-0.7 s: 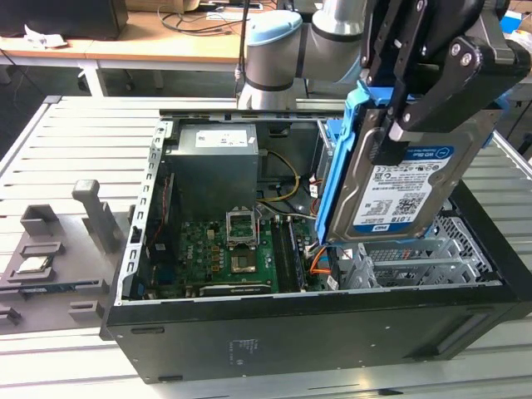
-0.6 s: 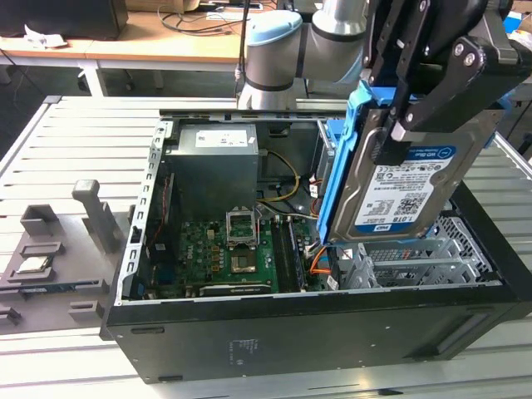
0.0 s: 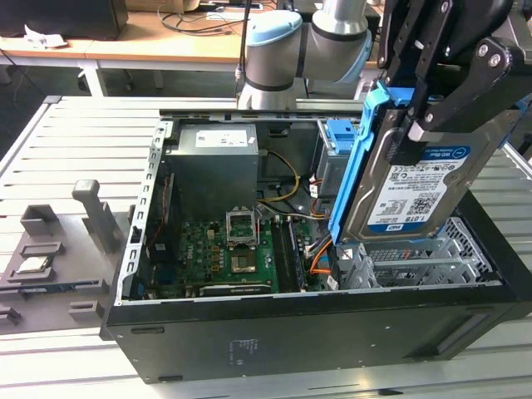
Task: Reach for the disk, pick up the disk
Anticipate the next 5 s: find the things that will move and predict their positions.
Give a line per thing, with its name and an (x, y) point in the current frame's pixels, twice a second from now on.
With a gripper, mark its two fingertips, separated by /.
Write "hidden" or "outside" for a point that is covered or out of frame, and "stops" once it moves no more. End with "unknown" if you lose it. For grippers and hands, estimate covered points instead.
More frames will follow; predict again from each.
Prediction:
hard disk in blue caddy: (417, 167) (428, 167) (437, 167) (443, 168) (446, 170) (446, 173) (445, 177) (443, 181) (442, 185) (445, 183) (453, 178)
black Robotiq gripper: (404, 160)/(398, 147) (416, 160)/(410, 147) (426, 160)/(420, 147) (432, 161)/(426, 148) (436, 163)/(430, 150) (436, 168)/(429, 154) (434, 172)/(427, 159) (432, 176)/(426, 162) (432, 180)/(425, 167) (435, 179)/(428, 165) (443, 173)/(437, 160)

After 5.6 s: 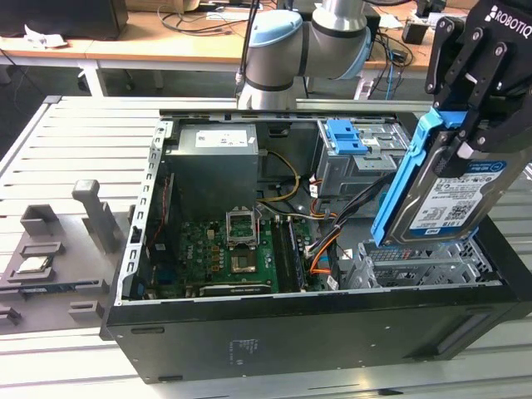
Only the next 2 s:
hard disk in blue caddy: (459, 179) (456, 183) (454, 187) (451, 191) (450, 194)
black Robotiq gripper: (449, 174)/(442, 160) (446, 178)/(439, 165) (443, 183)/(437, 170) (441, 188)/(434, 174) (439, 190)/(432, 177)

